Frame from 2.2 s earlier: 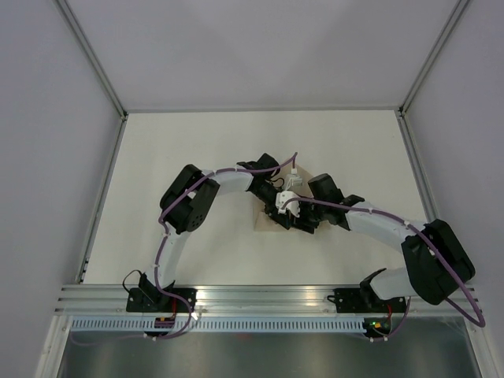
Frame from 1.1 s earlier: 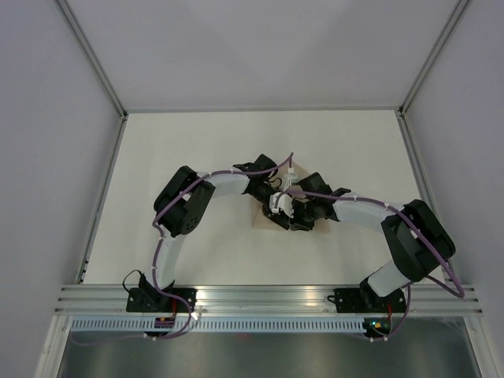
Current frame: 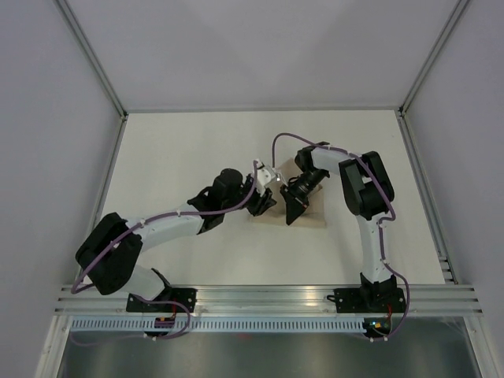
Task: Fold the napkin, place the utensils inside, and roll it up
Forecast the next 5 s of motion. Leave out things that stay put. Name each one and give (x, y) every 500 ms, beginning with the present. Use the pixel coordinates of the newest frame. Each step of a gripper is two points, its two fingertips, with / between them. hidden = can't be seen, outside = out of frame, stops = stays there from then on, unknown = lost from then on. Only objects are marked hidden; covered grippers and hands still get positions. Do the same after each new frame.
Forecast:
robot's left gripper: (271, 194)/(276, 201) (279, 209)/(284, 224) (284, 210)/(287, 225) (291, 218)/(292, 223) (293, 219)/(294, 223) (293, 218)/(293, 220) (293, 219)/(293, 221) (292, 223)/(293, 225) (289, 221)/(292, 224) (274, 206)/(282, 212) (259, 193)/(269, 200)
robot's right gripper: (288, 223)/(288, 221) (289, 223)/(289, 223) (289, 223)/(289, 223) (293, 224)/(294, 223) (299, 216)/(301, 211) (311, 203)/(315, 194) (306, 220)/(310, 204) (295, 225)/(297, 210) (294, 223)/(295, 218) stops

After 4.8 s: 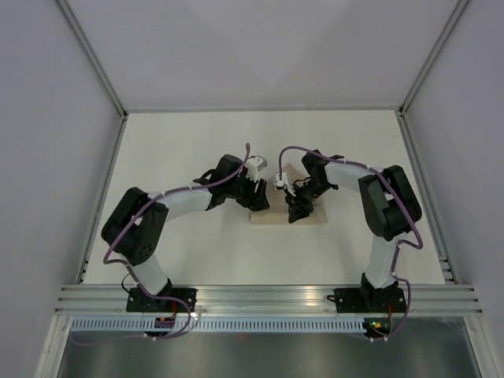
beige cloth napkin: (289, 201) (294, 201) (295, 202) (296, 203) (299, 202) (300, 203) (298, 206) (296, 209) (295, 211) stops
robot's left gripper: (259, 199)/(269, 206) (264, 206)/(273, 218) (280, 211)/(286, 230) (290, 215)/(292, 223) (294, 221)/(294, 221) (295, 220)/(295, 220) (295, 220)/(295, 220) (296, 221)/(296, 221) (295, 228)/(295, 228) (292, 226)/(294, 229) (272, 205)/(284, 214)
robot's right gripper: (290, 221)/(289, 217) (292, 220)/(292, 218) (293, 223)/(293, 221) (294, 223)/(294, 221) (297, 224)/(297, 219) (304, 210)/(307, 203) (326, 189)/(331, 181) (308, 223)/(313, 207) (297, 232)/(299, 216) (297, 228)/(297, 224) (294, 228)/(294, 224)

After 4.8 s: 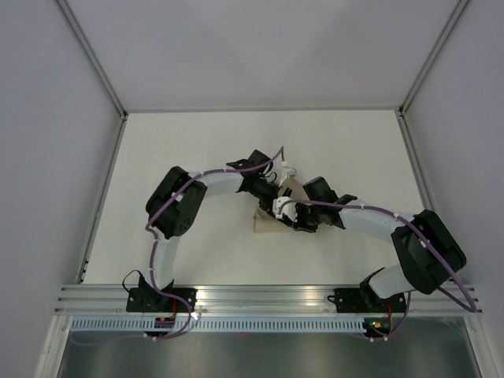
robot's left gripper: (282, 217)/(290, 225) (257, 199)/(272, 210) (260, 204)/(277, 223) (281, 213)/(290, 237) (286, 217)/(289, 227) (288, 225)/(288, 225) (292, 224)/(292, 224) (295, 223)/(295, 223) stops
robot's right gripper: (295, 228)/(295, 224) (294, 228)/(294, 225) (294, 227)/(294, 224) (294, 227)/(294, 224) (294, 226)/(294, 224) (294, 226)/(294, 224) (297, 222)/(299, 214) (309, 201)/(313, 193) (318, 209)/(324, 197) (301, 226)/(304, 212) (297, 220)/(298, 213)

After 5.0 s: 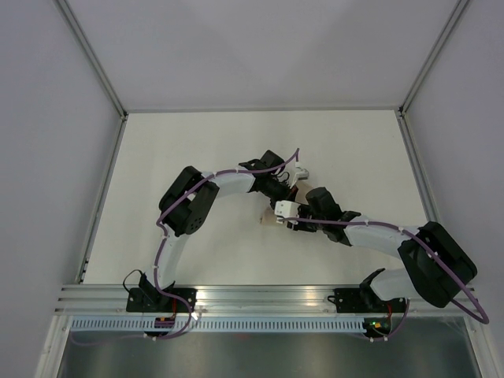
robot's left gripper: (295, 221)/(295, 221) (289, 216)/(294, 222) (272, 206)/(280, 213) (259, 191)/(269, 200) (278, 198)/(288, 218) (288, 199)/(294, 220) (294, 205)/(297, 216) (294, 209)/(296, 215) stops
robot's right gripper: (297, 221)/(298, 213) (297, 221)/(297, 215) (296, 219)/(297, 214) (296, 216)/(296, 212) (296, 215)/(296, 212) (295, 215)/(296, 212) (295, 214)/(296, 212) (296, 213)/(296, 211) (298, 209)/(299, 203) (310, 188)/(313, 182) (327, 209)/(333, 197)

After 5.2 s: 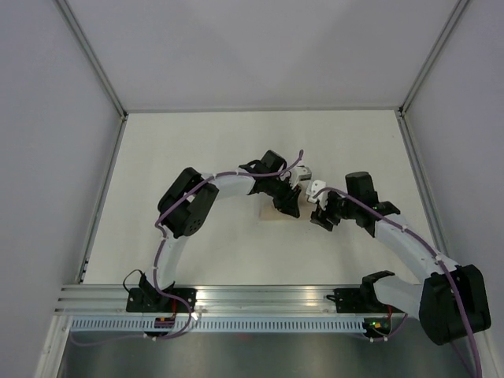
beige cloth napkin: (299, 209) (296, 217) (294, 219) (296, 221) (297, 221) (298, 220) (298, 220) (298, 219) (298, 218) (298, 215) (294, 217)
robot's left gripper: (297, 215)/(298, 218) (296, 226)/(297, 228) (292, 224)/(296, 229) (275, 211)/(281, 217) (258, 202)/(268, 211) (286, 205)/(296, 225) (294, 208)/(298, 226) (297, 217)/(297, 223) (298, 218)/(298, 224) (296, 216)/(297, 221) (294, 220)/(295, 223)
robot's right gripper: (311, 220)/(315, 203) (302, 230)/(304, 215) (300, 227)/(301, 222) (299, 226)/(299, 222) (299, 224)/(299, 221) (299, 223)/(299, 221) (299, 223)/(299, 221) (301, 224)/(301, 218) (313, 206)/(315, 195) (337, 206)/(343, 193) (307, 224)/(311, 206)

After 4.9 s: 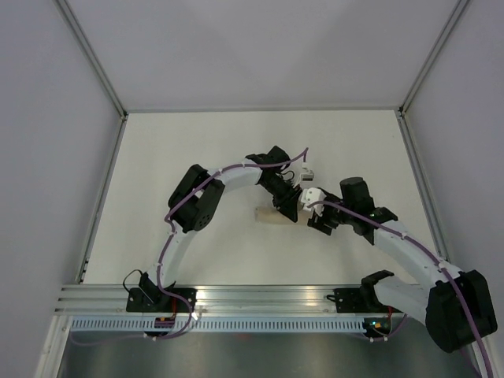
robot's left gripper: (295, 219)/(296, 222) (292, 224)/(293, 226) (289, 221)/(292, 225) (272, 200)/(277, 206) (270, 209)/(277, 219) (266, 192)/(277, 203) (261, 194)/(273, 207) (277, 200)/(286, 216) (289, 208)/(295, 225) (292, 207)/(297, 224) (293, 207)/(296, 218)
robot's right gripper: (310, 223)/(315, 205) (300, 229)/(303, 212) (301, 225)/(301, 220) (301, 225)/(302, 220) (301, 221)/(301, 217) (303, 221)/(302, 217) (302, 220)/(302, 217) (301, 220)/(302, 216) (301, 219)/(301, 216) (301, 218)/(301, 216) (301, 218)/(302, 211)

